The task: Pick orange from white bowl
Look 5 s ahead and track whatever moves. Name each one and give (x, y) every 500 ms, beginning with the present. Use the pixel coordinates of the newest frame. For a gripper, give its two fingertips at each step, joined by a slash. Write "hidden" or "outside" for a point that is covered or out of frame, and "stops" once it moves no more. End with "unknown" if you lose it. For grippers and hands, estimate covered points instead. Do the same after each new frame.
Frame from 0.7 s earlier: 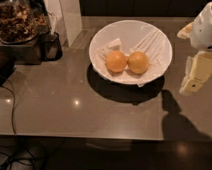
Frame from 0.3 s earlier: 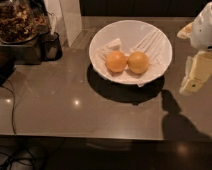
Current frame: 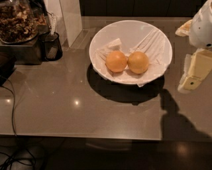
robot gripper with yellow fingers: (181, 90)/(177, 33) (169, 81)/(165, 30) (163, 76)/(161, 30) (162, 73)/(161, 31) (160, 71)/(162, 33) (154, 69)/(155, 37) (148, 68)/(149, 41) (142, 68)/(143, 44) (139, 71)/(140, 47) (138, 72)/(140, 49) (137, 72)/(140, 51)

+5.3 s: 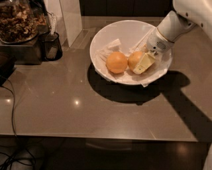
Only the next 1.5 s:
yellowish orange: (139, 62) (140, 61) (144, 57) (158, 51)
robot gripper with yellow fingers: (135, 72)/(140, 52) (137, 71)/(142, 51) (141, 68)/(146, 47) (154, 64)/(157, 40)

